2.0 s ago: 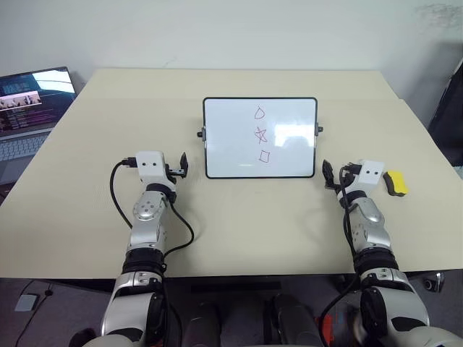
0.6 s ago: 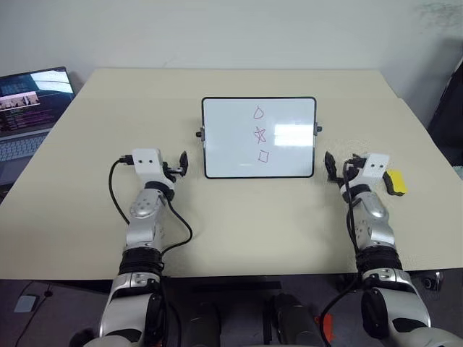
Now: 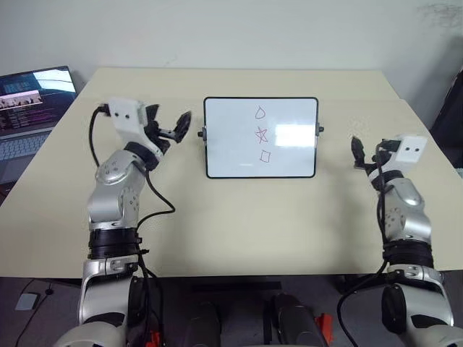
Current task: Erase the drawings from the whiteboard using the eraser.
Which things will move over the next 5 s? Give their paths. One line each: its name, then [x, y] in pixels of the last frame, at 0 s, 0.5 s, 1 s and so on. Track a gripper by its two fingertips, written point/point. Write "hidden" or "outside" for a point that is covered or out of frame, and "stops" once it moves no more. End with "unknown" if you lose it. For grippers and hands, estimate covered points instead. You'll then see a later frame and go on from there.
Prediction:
yellow and black eraser: hidden [395, 183] [395, 182] [394, 182] [394, 181] [391, 181] [391, 181] [394, 180] [391, 107] [284, 82] [276, 95]
left gripper: [190, 111]/[159, 104] [289, 161]/[271, 137] [302, 167]/[285, 143] [316, 174]/[299, 150] [326, 179]/[310, 155] [326, 178]/[309, 154] [326, 178]/[309, 154] [322, 178]/[305, 154] [272, 158]/[253, 135] [233, 129]/[206, 113] [233, 131]/[206, 115]
right gripper: [353, 135]/[384, 139] [384, 137]/[420, 133] [388, 152]/[418, 143] [392, 167]/[417, 152] [395, 179]/[415, 160] [389, 174]/[417, 160] [379, 173]/[411, 162] [384, 176]/[402, 173] [378, 101]/[399, 98] [273, 81]/[292, 77] [266, 96]/[283, 90]

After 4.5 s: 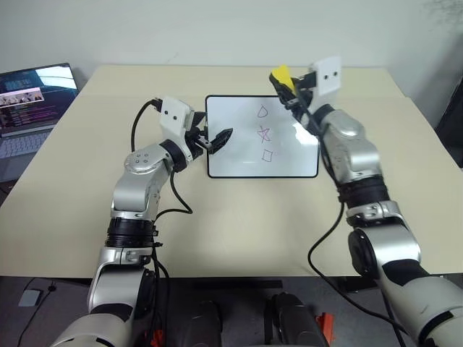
yellow and black eraser: [284, 82] [276, 95] [267, 109] [262, 116] [267, 116] [270, 118] [247, 124] [277, 111] [288, 112] [298, 128] [301, 141]
left gripper: [233, 129]/[206, 113] [233, 131]/[206, 115] [234, 134]/[207, 118] [235, 136]/[208, 120] [235, 136]/[210, 120] [236, 137]/[211, 121] [238, 140]/[213, 122] [240, 140]/[215, 123] [233, 150]/[210, 130] [225, 162]/[203, 140] [221, 169]/[201, 147]
right gripper: [273, 81]/[292, 77] [266, 96]/[283, 90] [259, 111]/[274, 104] [255, 119]/[269, 111] [260, 119]/[273, 111] [263, 121]/[276, 113] [240, 128]/[254, 119] [271, 115]/[284, 106] [280, 114]/[295, 106] [289, 133]/[303, 121] [293, 146]/[305, 133]

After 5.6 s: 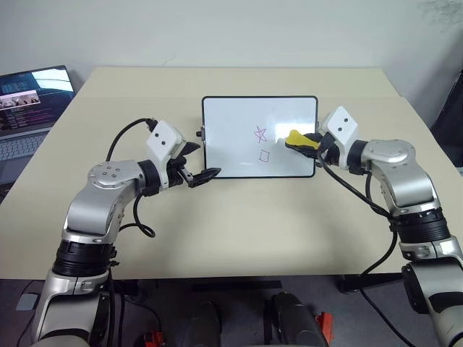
yellow and black eraser: [302, 142] [307, 155] [311, 153] [312, 143] [314, 136] [287, 134] [264, 128] [260, 127] [273, 134] [286, 141] [272, 133]
left gripper: [221, 168]/[200, 146] [221, 173]/[201, 150] [220, 169]/[200, 146] [219, 163]/[199, 136] [217, 160]/[198, 134] [219, 166]/[200, 140] [221, 170]/[203, 145] stops
right gripper: [293, 147]/[305, 134] [299, 161]/[311, 147] [302, 158]/[314, 145] [304, 149]/[316, 135] [305, 142]/[318, 127] [280, 140]/[293, 127] [257, 133]/[270, 123] [254, 131]/[267, 121] [267, 138]/[279, 128] [280, 145]/[292, 135] [266, 138]/[278, 127]

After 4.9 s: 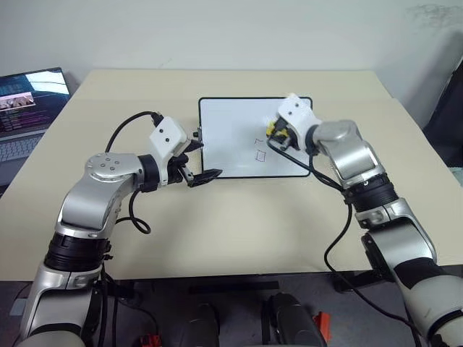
yellow and black eraser: [279, 132] [246, 140] [258, 139] [282, 146] [265, 144] [247, 140] [255, 141] [277, 143] [304, 141] [327, 151] [315, 145]
left gripper: [223, 170]/[204, 145] [222, 172]/[204, 147] [222, 174]/[203, 149] [222, 174]/[204, 149] [223, 173]/[205, 148] [222, 174]/[204, 149] [222, 174]/[204, 149] [223, 176]/[205, 151] [219, 181]/[201, 155] [218, 177]/[201, 150] [221, 183]/[204, 156]
right gripper: [273, 137]/[284, 125] [241, 145]/[252, 133] [253, 144]/[264, 132] [277, 151]/[288, 140] [260, 149]/[271, 137] [242, 145]/[253, 134] [250, 146]/[261, 134] [272, 148]/[283, 136] [299, 146]/[309, 133] [322, 157]/[331, 143] [310, 152]/[320, 138]

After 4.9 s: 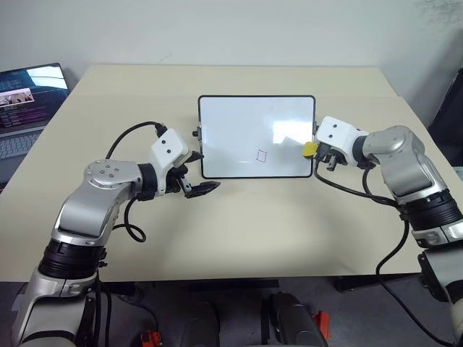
yellow and black eraser: [318, 150] [303, 126] [298, 129] [254, 140] [263, 142] [267, 159] [269, 160] [264, 149] [268, 151] [285, 167] [329, 125]
left gripper: [221, 183]/[204, 156] [223, 182]/[205, 156] [223, 182]/[205, 156] [219, 190]/[202, 165] [218, 191]/[200, 166] [218, 191]/[200, 167] [218, 191]/[201, 167] [218, 189]/[201, 166] [219, 188]/[201, 164] [220, 187]/[203, 163] [259, 182]/[242, 156]
right gripper: [313, 157]/[323, 143] [297, 132]/[307, 119] [292, 135]/[302, 122] [248, 146]/[259, 133] [257, 147]/[268, 136] [262, 164]/[273, 153] [264, 165]/[274, 154] [259, 154]/[270, 143] [262, 156]/[273, 144] [280, 172]/[291, 160] [320, 129]/[336, 117]

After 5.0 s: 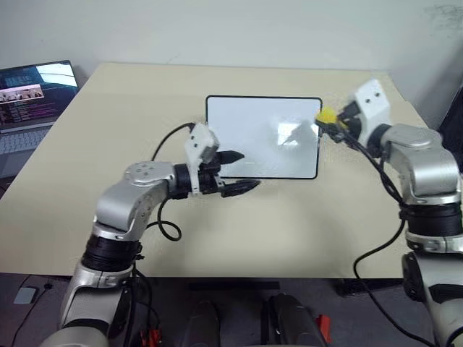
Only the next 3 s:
yellow and black eraser: [332, 122] [377, 168] [395, 184] [398, 182] [397, 183] hidden [397, 183]
left gripper: [261, 181]/[245, 155] [293, 196]/[279, 168] [304, 202]/[291, 173] [298, 203]/[286, 174] [294, 198]/[281, 169] [232, 153]/[209, 134] [196, 138]/[165, 132]
right gripper: [323, 126]/[339, 114] [369, 171]/[384, 161] [387, 185]/[402, 178] [386, 184]/[402, 169] [382, 182]/[405, 165] [342, 148]/[369, 141] [327, 158]/[354, 158]

